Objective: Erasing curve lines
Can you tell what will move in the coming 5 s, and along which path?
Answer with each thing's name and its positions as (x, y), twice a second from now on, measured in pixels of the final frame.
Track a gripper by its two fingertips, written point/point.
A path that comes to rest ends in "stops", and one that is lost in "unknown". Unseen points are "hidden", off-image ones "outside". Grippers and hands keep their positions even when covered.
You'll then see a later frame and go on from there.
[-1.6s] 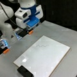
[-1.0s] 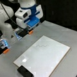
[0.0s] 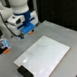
gripper: (24, 38)/(32, 31) (19, 48)/(28, 41) (17, 59)/(26, 50) (16, 67)/(25, 58) (18, 72)/(27, 63) (19, 74)/(28, 65) (19, 74)/(28, 65) (20, 75)/(28, 66) outside/(29, 68) outside/(30, 70) outside/(30, 70)

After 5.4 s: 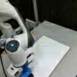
black whiteboard eraser: (26, 73) (27, 73) (26, 71) (26, 68) (28, 61) (31, 56) (34, 52) (35, 49) (36, 46) stops
gripper: outside/(30, 70) (25, 76)/(29, 71) (23, 75)/(29, 69) (22, 71)/(28, 66) (25, 62)/(31, 58) (28, 56)/(34, 53) (30, 52)/(36, 50) (32, 47)/(38, 45) (33, 46)/(39, 45) (33, 46)/(39, 44) (33, 46)/(38, 44)

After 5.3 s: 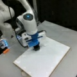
black whiteboard eraser: (36, 46) (36, 46) (37, 47) (38, 47) (40, 46) (43, 47) (45, 46) (48, 46) (51, 45) (53, 45) (51, 43)
gripper: (33, 46)/(38, 44) (34, 46)/(39, 44) (35, 47)/(40, 45) (36, 47)/(41, 45) (38, 47)/(43, 45) (41, 47)/(46, 45) (43, 47)/(48, 45) (46, 46)/(51, 44) (49, 46)/(54, 43) (51, 45)/(56, 43) (50, 43)/(55, 42)

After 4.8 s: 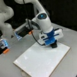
black whiteboard eraser: (53, 44) (49, 41) (46, 39) (45, 41) (45, 44) (45, 45) (45, 46) (46, 47) (47, 47) (49, 47) (51, 47)
gripper: (51, 44)/(56, 42) (46, 41)/(52, 40) (43, 38)/(49, 37) (41, 39)/(47, 38) (41, 44)/(46, 43) (42, 46)/(47, 44) (43, 47)/(48, 45) (44, 47)/(49, 46) (44, 47)/(50, 46) (46, 47)/(51, 46) (50, 48)/(55, 46)

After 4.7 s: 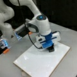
black whiteboard eraser: (50, 47) (51, 46) (47, 40) (42, 39) (38, 41) (35, 46) (32, 52) (29, 59) (28, 63) (27, 67) (28, 70)
gripper: (47, 48)/(53, 46) (50, 47)/(55, 46) (44, 39)/(50, 38) (39, 38)/(45, 37) (35, 42)/(41, 40) (32, 46)/(37, 43) (28, 53)/(34, 49) (26, 61)/(31, 56) (25, 65)/(30, 60) (24, 69)/(29, 64) (25, 72)/(30, 67)

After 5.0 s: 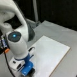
black whiteboard eraser: (28, 70) (29, 72) (29, 72) (29, 72) (29, 72) (29, 72) (29, 72) (29, 72) (28, 72) (27, 72) (27, 73)
gripper: (25, 72)/(30, 67) (26, 74)/(31, 69) (26, 74)/(31, 69) (26, 74)/(31, 69) (26, 74)/(31, 69) (26, 74)/(31, 69) (26, 74)/(31, 69) (26, 74)/(31, 69) (26, 75)/(30, 69) (25, 75)/(29, 70) (24, 75)/(29, 70)

